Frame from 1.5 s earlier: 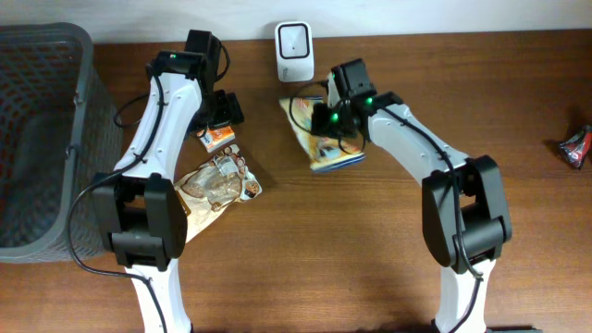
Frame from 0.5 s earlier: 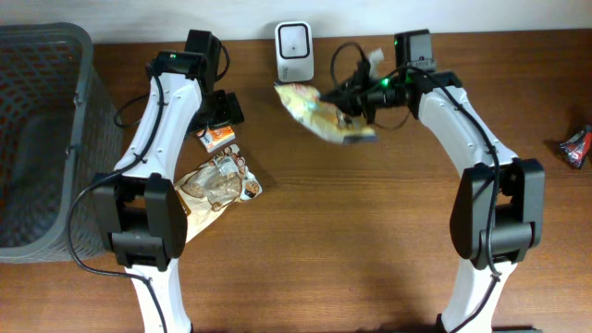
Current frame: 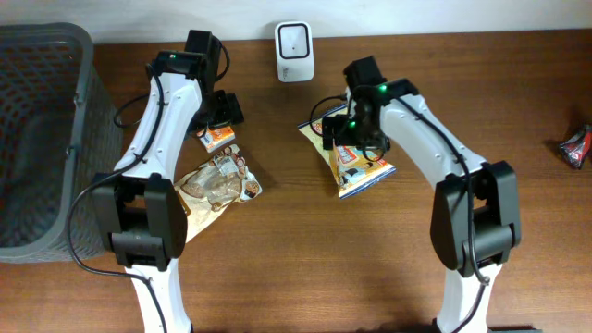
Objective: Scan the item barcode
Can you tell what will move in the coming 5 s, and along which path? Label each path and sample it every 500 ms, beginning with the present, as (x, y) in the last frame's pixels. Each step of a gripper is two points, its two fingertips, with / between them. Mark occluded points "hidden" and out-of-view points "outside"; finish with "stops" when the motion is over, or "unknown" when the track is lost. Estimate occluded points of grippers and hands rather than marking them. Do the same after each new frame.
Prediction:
yellow snack bag with blue edge: (347, 151) (347, 149) (346, 147) (346, 145) (320, 84) (303, 56) (301, 48) (362, 35) (326, 39) (318, 41) (375, 51)
robot's right gripper: (328, 144)/(367, 145) (324, 152)/(360, 138) (326, 155)/(356, 142) (338, 139)/(338, 139) (314, 73)/(314, 73) (297, 46)/(297, 46) (297, 42)/(298, 42) (359, 28)/(359, 28) (311, 19)/(311, 19) (308, 44)/(308, 44) (401, 21)/(401, 21)

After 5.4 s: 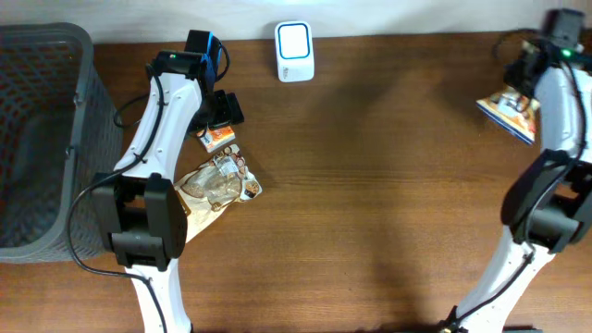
yellow snack bag with blue edge: (518, 99) (548, 118) (557, 125) stops
robot's left gripper: (189, 137)/(231, 123) (189, 137)/(231, 123) (189, 137)/(231, 123) (189, 137)/(231, 123) (189, 137)/(231, 123) (189, 137)/(231, 123) (200, 164)/(244, 156) (205, 189)/(248, 190) (183, 188)/(233, 185) (182, 183)/(227, 177) (196, 191)/(236, 186)
robot's right gripper: (528, 84)/(528, 85) (554, 106)/(556, 108) (561, 112)/(574, 124) (572, 23)/outside (486, 104)/(545, 125) (479, 116)/(536, 137) stops

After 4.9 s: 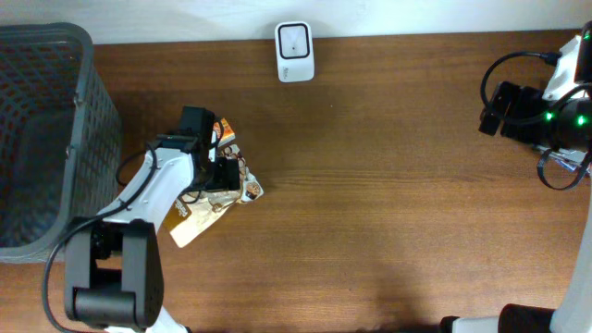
beige pouch with brown label: (210, 193) (237, 196) (258, 198) (258, 198) (278, 188) (298, 177) (298, 175) (310, 170) (338, 160) (350, 156) (350, 156)
robot's left gripper: (192, 189)/(233, 184) (247, 188)/(279, 179) (287, 155)/(307, 145) (218, 185)/(251, 188) (249, 218)/(288, 219) (318, 194)/(347, 195) (260, 169)/(291, 162) (286, 167)/(290, 165) (333, 157)/(341, 156) (239, 131)/(279, 119) (170, 124)/(210, 103)

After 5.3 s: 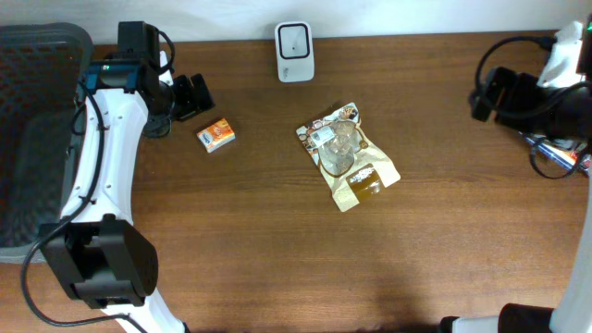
beige pouch with brown label: (350, 156) (350, 156) (351, 156) (354, 155) (356, 154) (385, 149) (405, 152) (392, 153) (382, 152) stops
robot's right gripper: (462, 99)/(515, 119) (381, 114)/(424, 119) (356, 147)/(386, 144) (353, 157)/(370, 154) (370, 155)/(370, 155) (438, 123)/(438, 123) (426, 131)/(426, 131) (327, 142)/(364, 142) (368, 125)/(408, 127) (360, 146)/(397, 145) (361, 148)/(396, 146)

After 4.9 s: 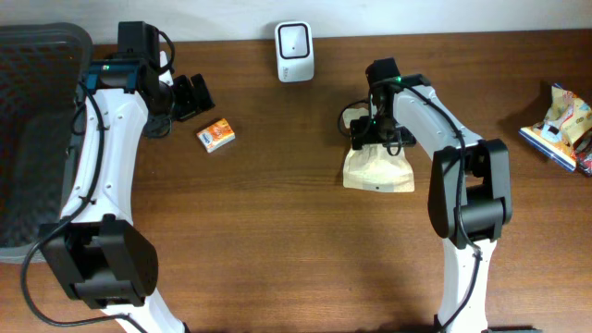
beige pouch with brown label: (377, 152) (376, 145) (375, 145) (375, 145) (374, 142) (377, 137) (377, 138) (355, 81) (303, 34) (299, 43) (396, 38)
robot's right gripper: (361, 147)/(397, 145) (369, 147)/(386, 147) (377, 138)/(377, 138) (358, 143)/(396, 142) (362, 145)/(393, 146) (376, 145)/(383, 146) (379, 145)/(380, 145) (356, 81)/(356, 81) (293, 28)/(293, 28) (299, 51)/(299, 50) (438, 26)/(438, 26)

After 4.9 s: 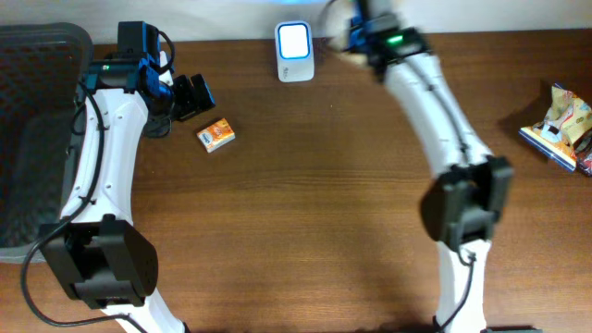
beige pouch with brown label: (356, 32) (553, 60) (566, 113) (570, 117) stops
small orange box: (216, 135) (216, 135) (216, 135) (216, 135) (216, 135) (216, 135) (216, 135) hidden (228, 140) (300, 151) (314, 157)
robot's left gripper: (170, 124)/(210, 103) (170, 124)/(210, 103) (170, 124)/(210, 103) (170, 124)/(210, 103) (170, 124)/(210, 103) (197, 120)/(234, 110) (200, 119)/(239, 124) (215, 137)/(239, 145) (223, 140)/(223, 140) (310, 149)/(310, 149) (287, 118)/(328, 117)
robot's right gripper: (383, 30)/(383, 30) (573, 73)/(574, 73) (575, 104)/outside (485, 64)/(506, 79) (378, 62)/(416, 77) stops

